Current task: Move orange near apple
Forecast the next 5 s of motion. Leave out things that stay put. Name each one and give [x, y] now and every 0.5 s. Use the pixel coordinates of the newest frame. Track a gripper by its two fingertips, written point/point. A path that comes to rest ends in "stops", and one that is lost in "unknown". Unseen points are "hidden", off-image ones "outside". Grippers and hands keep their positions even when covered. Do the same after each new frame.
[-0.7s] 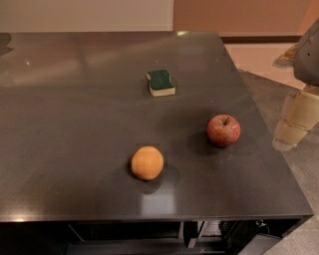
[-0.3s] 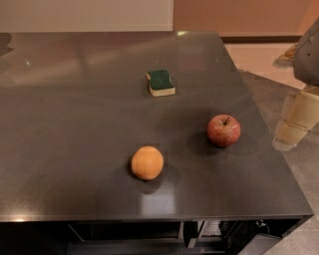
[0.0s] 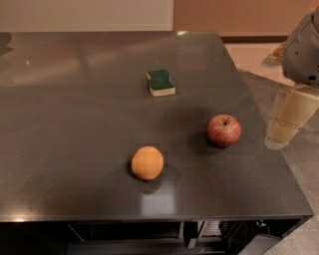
orange: [148, 163] [148, 163] [148, 163] [148, 163] [147, 162] [147, 161] [147, 160] [158, 148] [170, 136] [184, 125] [192, 121]
robot gripper: [273, 145]/[265, 61] [245, 153]/[229, 72] [213, 165]/[194, 87] [187, 174]/[170, 100] [172, 177]/[158, 115] [162, 177]/[151, 130] [153, 177]/[145, 144] [164, 164]/[156, 133] [175, 152]/[168, 122] [188, 140]/[182, 111] [196, 135]/[191, 107]

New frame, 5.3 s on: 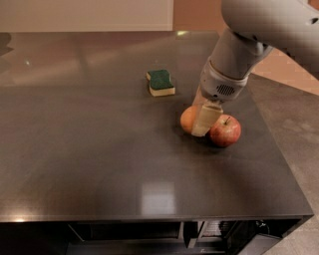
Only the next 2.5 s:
orange: [194, 120] [192, 124] [189, 127] stops
robot gripper: [198, 133]/[193, 106] [195, 137]/[191, 110] [192, 140]/[187, 113] [192, 140]/[187, 113] [192, 144]/[187, 108] [192, 147]/[187, 104]

